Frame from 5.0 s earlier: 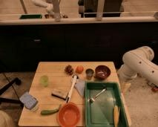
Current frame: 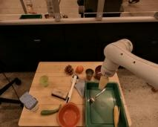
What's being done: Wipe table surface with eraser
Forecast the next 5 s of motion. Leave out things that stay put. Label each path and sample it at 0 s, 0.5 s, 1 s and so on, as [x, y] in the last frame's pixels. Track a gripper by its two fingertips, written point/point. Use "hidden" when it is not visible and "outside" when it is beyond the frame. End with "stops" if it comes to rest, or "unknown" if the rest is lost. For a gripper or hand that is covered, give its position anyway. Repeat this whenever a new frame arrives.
robot's right gripper: [101, 88]/[103, 72] [98, 89]/[102, 72] [94, 89]/[98, 73] [89, 90]/[95, 74] [84, 92]/[90, 76] [79, 95]/[85, 79] [74, 98]/[81, 81] [68, 98]/[76, 82] [63, 99]/[71, 82] [58, 99]/[67, 84] [57, 100]/[66, 84]

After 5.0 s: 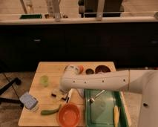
black and beige eraser: [59, 95] [59, 95] [59, 95] [59, 94] [58, 94] [58, 94] [58, 94] [58, 93] stops
robot's right gripper: [57, 100]/[66, 84] [57, 99]/[66, 85] [58, 99]/[66, 85] [58, 99]/[66, 86] [58, 99]/[65, 86] [57, 99]/[65, 86] [57, 99]/[65, 87] [60, 96]/[63, 91] [61, 93]/[62, 92] [60, 92]/[60, 92] [58, 92]/[58, 91]

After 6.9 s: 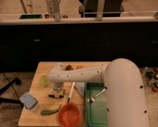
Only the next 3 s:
black and beige eraser: [56, 94] [57, 95] [58, 96] [61, 93] [60, 91] [56, 92] [54, 96]
robot's right gripper: [58, 94]/[58, 93] [59, 94]/[59, 93] [59, 95]/[59, 94] [63, 93]/[63, 92] [62, 89]/[62, 88] [57, 91]/[57, 90] [57, 96]/[57, 95]

